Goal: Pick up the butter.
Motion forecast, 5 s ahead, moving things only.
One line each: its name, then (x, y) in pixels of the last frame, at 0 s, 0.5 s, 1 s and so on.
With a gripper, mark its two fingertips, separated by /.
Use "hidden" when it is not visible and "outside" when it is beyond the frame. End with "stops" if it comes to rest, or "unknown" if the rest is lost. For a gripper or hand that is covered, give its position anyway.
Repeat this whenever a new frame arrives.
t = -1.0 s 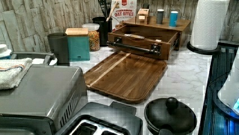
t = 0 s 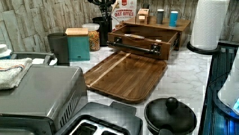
small white stick of butter: (158, 44) (158, 44) (158, 44) (158, 44) (158, 44) (158, 44) (158, 44) hidden hidden (160, 40) (156, 25)
black robot gripper: (106, 22)/(112, 19) (119, 21)/(129, 18) (131, 16)/(147, 15) (136, 15)/(153, 16) (138, 23)/(154, 24) (144, 34)/(160, 36) (148, 40)/(163, 42) (151, 41)/(162, 43) (153, 42)/(161, 43) (156, 37)/(163, 39) (154, 22)/(161, 23)

